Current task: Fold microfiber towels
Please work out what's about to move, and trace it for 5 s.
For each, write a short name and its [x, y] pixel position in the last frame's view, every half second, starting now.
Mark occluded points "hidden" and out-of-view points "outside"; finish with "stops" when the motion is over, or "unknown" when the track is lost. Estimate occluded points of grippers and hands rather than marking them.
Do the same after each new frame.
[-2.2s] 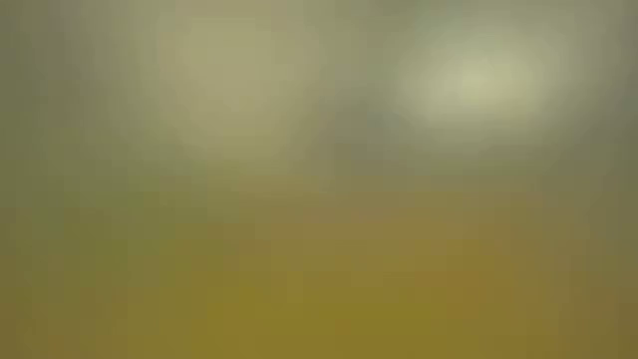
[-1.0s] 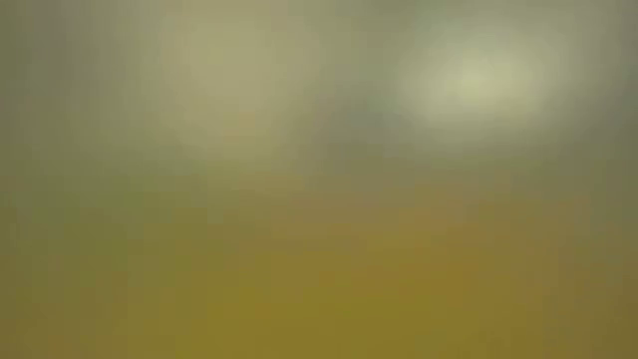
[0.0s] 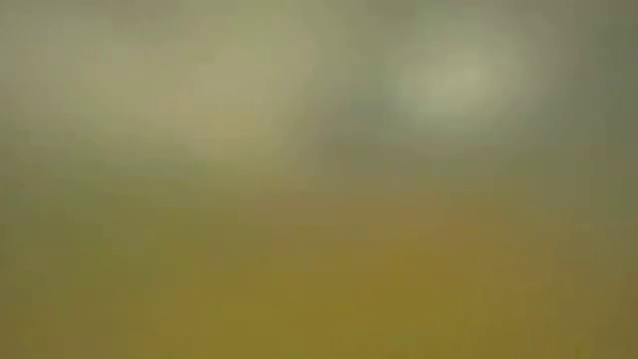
orange microfiber towel: [409, 249] [409, 249] [409, 249] [409, 249] [409, 249] [409, 249] [409, 249] [409, 249] [404, 243] [389, 228] [376, 219]

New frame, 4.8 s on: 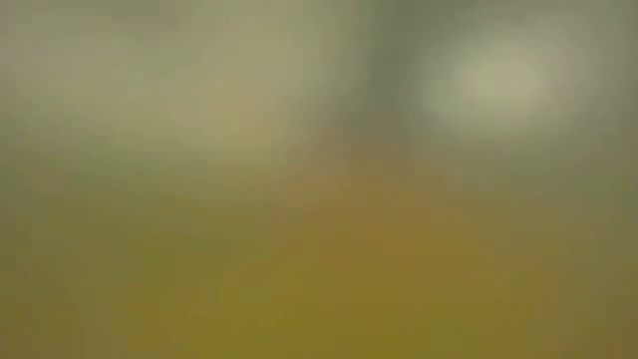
orange microfiber towel: [377, 219] [374, 219] [369, 216] [365, 213] [362, 211] [361, 210] [361, 207] [359, 196] [352, 175] [345, 158] [345, 163]

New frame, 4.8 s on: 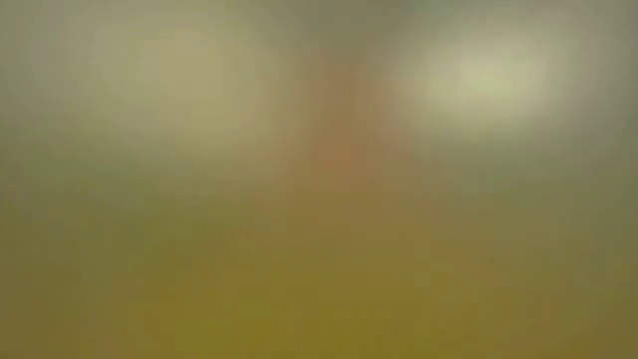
orange microfiber towel: [345, 155] [346, 175] [350, 195] [357, 214] [364, 233] [371, 245] [375, 246] stops

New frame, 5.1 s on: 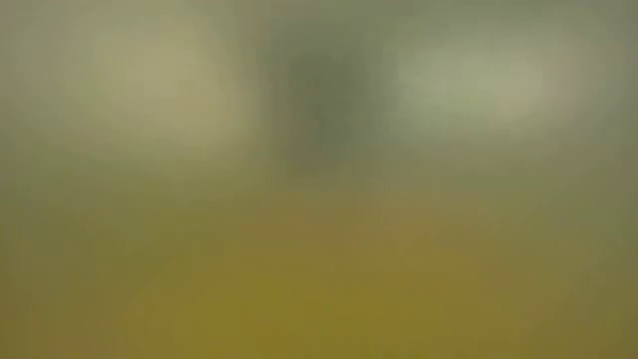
orange microfiber towel: [379, 247] [364, 244] [339, 238] [321, 236] [319, 237] [319, 237] [335, 223] [354, 204] [348, 175] [355, 166] [358, 167]

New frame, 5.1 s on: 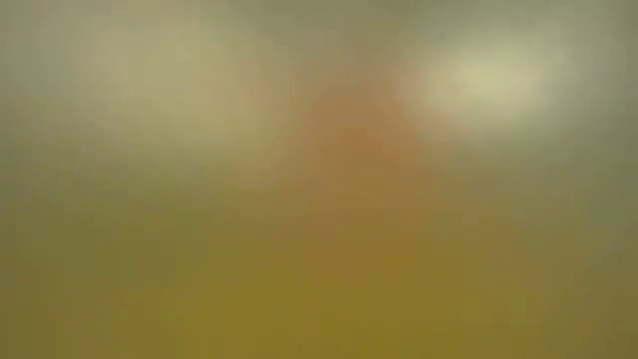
orange microfiber towel: [359, 168] [355, 175] [355, 184] [354, 197] [359, 219] [355, 231] [362, 238] [375, 240] [380, 241] stops

